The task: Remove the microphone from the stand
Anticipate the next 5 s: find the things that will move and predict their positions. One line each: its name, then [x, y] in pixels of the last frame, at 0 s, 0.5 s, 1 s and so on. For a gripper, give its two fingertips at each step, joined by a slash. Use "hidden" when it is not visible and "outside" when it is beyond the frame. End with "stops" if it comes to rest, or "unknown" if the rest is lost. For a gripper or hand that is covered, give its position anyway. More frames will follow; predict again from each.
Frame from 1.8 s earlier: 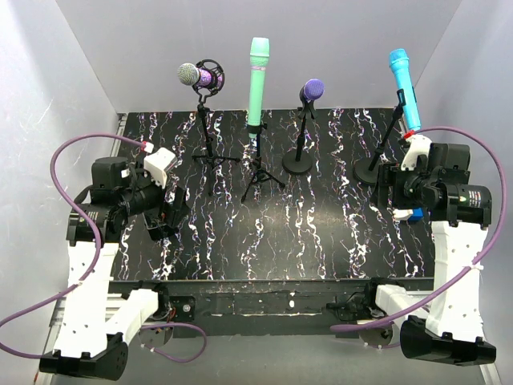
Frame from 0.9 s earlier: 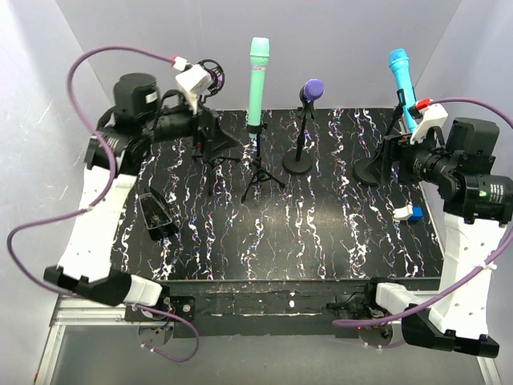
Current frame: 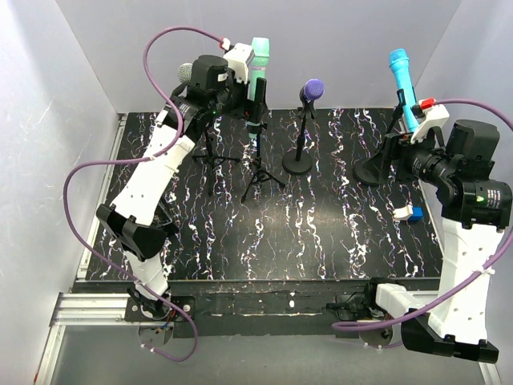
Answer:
mint green microphone: [257, 86] [262, 89] [270, 97] [276, 105] [275, 114] [276, 112] [278, 104] [282, 108] [288, 116] [290, 119] [302, 105]
black tripod microphone stand: [260, 166] [261, 167] [264, 169] [265, 180] [265, 190] [265, 190] [265, 189] [268, 190] [272, 193] [274, 196] [277, 197]
robot's left gripper: [240, 100]/[267, 108] [255, 107]/[264, 110] [263, 115]/[270, 121] [271, 127]/[276, 133] [269, 136]/[272, 143] [259, 130]/[268, 151] [249, 127]/[264, 148] [253, 145]/[258, 153] [262, 151]/[264, 161] stops
robot's right gripper: [365, 163]/[390, 158] [363, 164]/[387, 160] [356, 165]/[378, 158] [344, 168]/[360, 156] [340, 170]/[354, 157] [338, 141]/[351, 128] [336, 128]/[348, 117] [320, 145]/[329, 133] [304, 140]/[314, 124] [291, 121]/[296, 106] [287, 116]/[289, 108]

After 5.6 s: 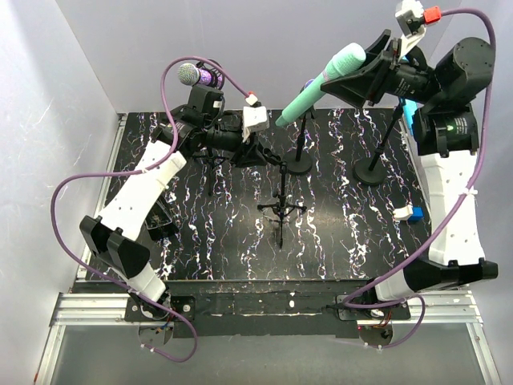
mint green microphone: [322, 83] [349, 135] [373, 203] [387, 230] [395, 236] stops
robot's left gripper: [265, 154]/[266, 162] [265, 147]/[270, 169] [249, 134]/[263, 161] [236, 152]/[254, 175] [232, 161]/[248, 185] [234, 164]/[249, 189] [237, 163]/[250, 188] [241, 171]/[253, 196] [235, 174]/[248, 199] [234, 187]/[244, 212] [258, 179]/[264, 197]
robot's right gripper: [322, 82]/[327, 70] [354, 122]/[363, 109] [365, 200]/[376, 194] [384, 231]/[396, 225] [384, 231]/[395, 224] [381, 232]/[400, 219] [375, 224]/[396, 209] [321, 194]/[333, 172] [286, 181]/[296, 160] [277, 173]/[283, 161] [293, 169]/[295, 160]

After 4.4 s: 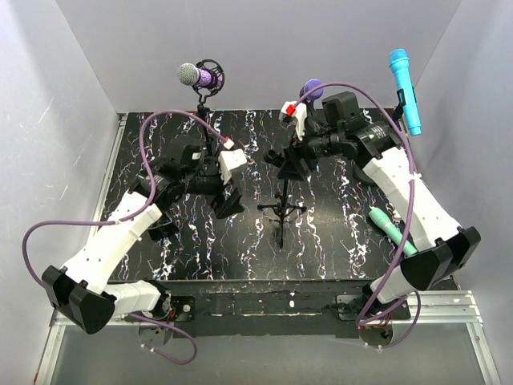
black tripod microphone stand: [281, 198] [289, 197] [293, 200] [294, 202] [295, 201] [295, 199] [289, 197] [278, 196] [274, 198] [277, 208] [277, 216]
robot's left gripper: [234, 183]/[244, 209] [254, 178]/[261, 198] [273, 184]/[275, 200] [287, 190]/[287, 201] [287, 192]/[288, 202] [289, 194]/[290, 202] [290, 195]/[291, 199] [272, 187]/[273, 187] [255, 201]/[261, 204] [247, 187]/[251, 206] [269, 193]/[269, 211]
robot's right gripper: [277, 175]/[284, 159] [289, 170]/[291, 161] [296, 176]/[296, 166] [297, 176]/[296, 166] [298, 174]/[297, 164] [298, 169]/[298, 160] [298, 168]/[298, 159] [289, 186]/[288, 173] [282, 185]/[280, 173] [279, 194]/[276, 182] [276, 197]/[273, 186]

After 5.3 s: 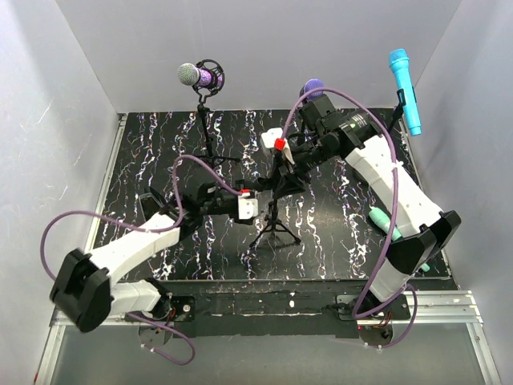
black tripod microphone stand: [273, 217] [268, 212] [268, 212] [269, 212] [269, 212] [270, 213] [272, 213] [257, 210] [249, 211] [251, 216] [252, 215]
robot's left gripper: [263, 190]/[264, 210] [230, 205]/[238, 226] [241, 204]/[248, 223] [259, 199]/[261, 214] [267, 195]/[266, 209] [270, 198]/[269, 205] [267, 201]/[267, 202] [253, 203]/[253, 204] [236, 211]/[237, 226] [245, 202]/[246, 223] [252, 201]/[250, 213]
robot's right gripper: [272, 197]/[268, 185] [265, 193]/[264, 181] [262, 184]/[264, 173] [262, 189]/[262, 178] [261, 192]/[261, 180] [261, 192]/[260, 181] [259, 190]/[259, 179] [244, 178]/[242, 167] [257, 197]/[250, 186] [278, 212]/[270, 201] [280, 210]/[272, 199]

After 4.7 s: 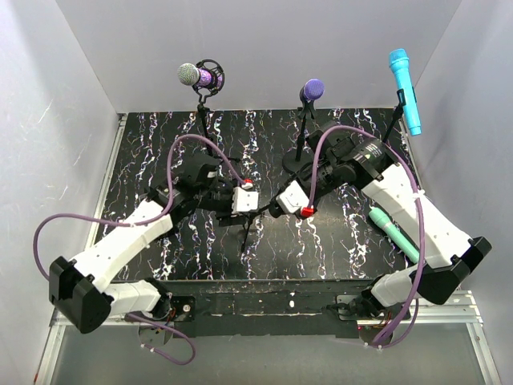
robot's left gripper: [250, 198]/[249, 219] [247, 204]/[245, 212] [251, 201]/[248, 214] [253, 205]/[250, 216] [244, 216]/[241, 231] [233, 187]/[241, 217] [203, 187]/[224, 212] [204, 189]/[223, 216] [224, 163]/[237, 193] [240, 177]/[245, 206] [240, 193]/[245, 216]
robot's right gripper: [279, 213]/[271, 201] [281, 208]/[273, 196] [280, 207]/[273, 196] [281, 206]/[273, 195] [279, 209]/[271, 198] [270, 201]/[266, 189] [252, 201]/[250, 179] [262, 191]/[268, 164] [289, 188]/[305, 164] [301, 177]/[324, 159] [299, 181]/[320, 164]

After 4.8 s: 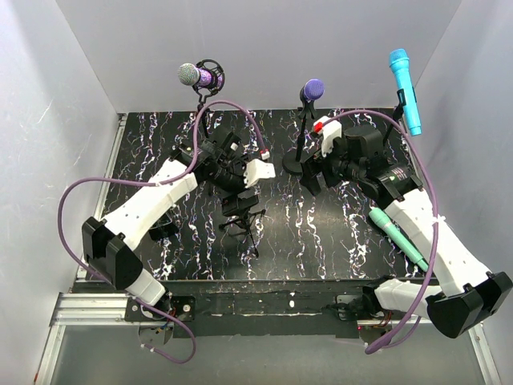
black tripod microphone stand: [244, 221] [247, 220] [246, 221] [220, 211] [199, 202] [183, 194] [176, 190] [172, 187] stops
black wedge-shaped metronome: [158, 215] [158, 215] [158, 215] [158, 215] [158, 215] [157, 215] [152, 215] [147, 215] stops
robot's left gripper: [240, 188]/[244, 215] [242, 198]/[246, 212] [237, 204]/[240, 212] [206, 198]/[211, 205] [182, 194]/[188, 201] [169, 186]/[176, 193] [162, 178]/[169, 183] [158, 171]/[174, 184] [157, 155]/[183, 169] [180, 125]/[204, 131] [196, 114]/[214, 118]
robot's right gripper: [301, 180]/[323, 163] [299, 182]/[319, 164] [300, 186]/[320, 168] [295, 185]/[314, 168] [293, 182]/[311, 165] [293, 183]/[311, 165] [292, 183]/[310, 166] [290, 182]/[309, 164] [285, 182]/[301, 163] [277, 154]/[292, 133] [282, 160]/[298, 140]

